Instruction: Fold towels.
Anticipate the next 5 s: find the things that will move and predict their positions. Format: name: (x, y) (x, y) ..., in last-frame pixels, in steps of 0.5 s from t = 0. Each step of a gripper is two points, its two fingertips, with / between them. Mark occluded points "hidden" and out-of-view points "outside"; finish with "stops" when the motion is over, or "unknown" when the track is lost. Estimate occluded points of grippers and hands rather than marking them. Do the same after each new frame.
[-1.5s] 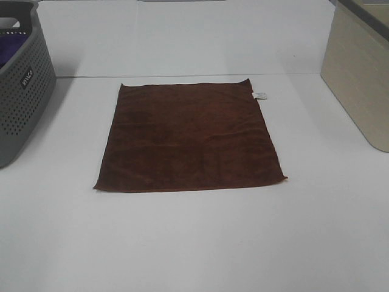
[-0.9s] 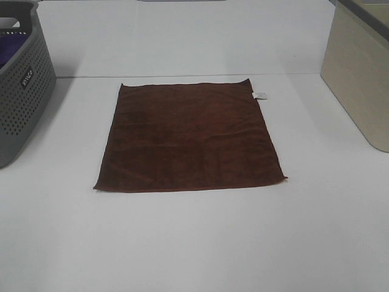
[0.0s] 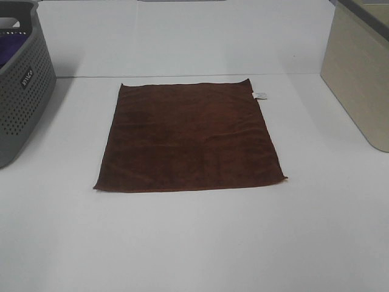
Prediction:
left gripper: outside outside outside outside outside outside outside (24, 142)/(0, 161) (52, 147)/(12, 167) (85, 158)/(51, 177) (114, 169)/(86, 187)
right gripper: outside outside outside outside outside outside outside (325, 135)/(371, 148) (300, 134)/(340, 150) (282, 147)/(316, 164) (264, 159)/(294, 177)

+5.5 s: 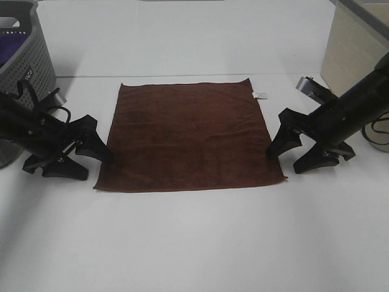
brown towel: (189, 138) (190, 138) (189, 139) (187, 143) (187, 154) (187, 149) (186, 140) (187, 138) (187, 138) (187, 139) (184, 137)
left gripper: (113, 159)/(88, 178) (146, 157)/(117, 174) (137, 169)/(122, 178) (125, 182)/(122, 184) (120, 190)/(116, 192) (120, 149)/(117, 151) (127, 120)/(123, 122) (128, 120)/(119, 123) (125, 124)/(108, 130) (122, 128)/(97, 137) (126, 119)/(103, 127)
right gripper: (267, 156)/(295, 172) (250, 154)/(273, 169) (252, 163)/(265, 170) (255, 175)/(259, 175) (261, 185)/(266, 185) (255, 145)/(259, 146) (246, 118)/(250, 119) (244, 118)/(254, 121) (246, 121)/(266, 126) (247, 123)/(278, 132) (248, 125)/(282, 134)

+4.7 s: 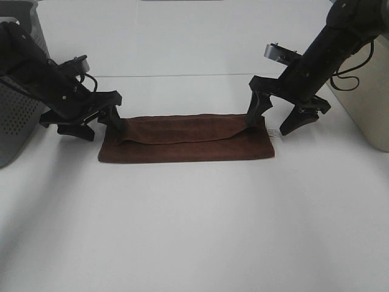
brown towel: (187, 139) (182, 136) (178, 133) (174, 130) (186, 133) (192, 134) (192, 134) (192, 134) (200, 134) (208, 134) (208, 134)
left gripper: (122, 129)/(93, 139) (129, 113)/(108, 121) (136, 98)/(124, 102) (145, 85)/(141, 86) (194, 104)/(181, 107) (208, 108)/(189, 114) (183, 95)/(161, 104) (158, 82)/(134, 95) (149, 78)/(124, 92) (148, 79)/(123, 93) (147, 76)/(121, 90)
right gripper: (248, 124)/(281, 134) (248, 125)/(282, 135) (248, 127)/(283, 135) (249, 128)/(284, 136) (249, 128)/(284, 136) (235, 125)/(269, 134) (205, 118)/(238, 131) (176, 111)/(207, 127) (183, 120)/(215, 131) (206, 120)/(239, 129) (229, 112)/(263, 121)

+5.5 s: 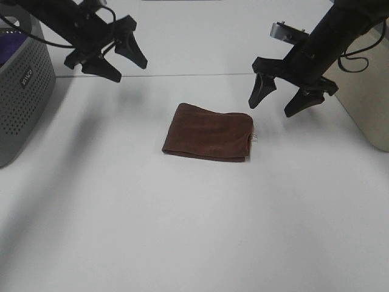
left gripper: (146, 68)/(120, 82) (85, 0)/(60, 2) outside outside outside outside outside outside outside outside outside
right gripper: (251, 108)/(287, 116) (286, 73)/(329, 81) (346, 123)/(388, 134) outside outside outside outside outside outside outside outside

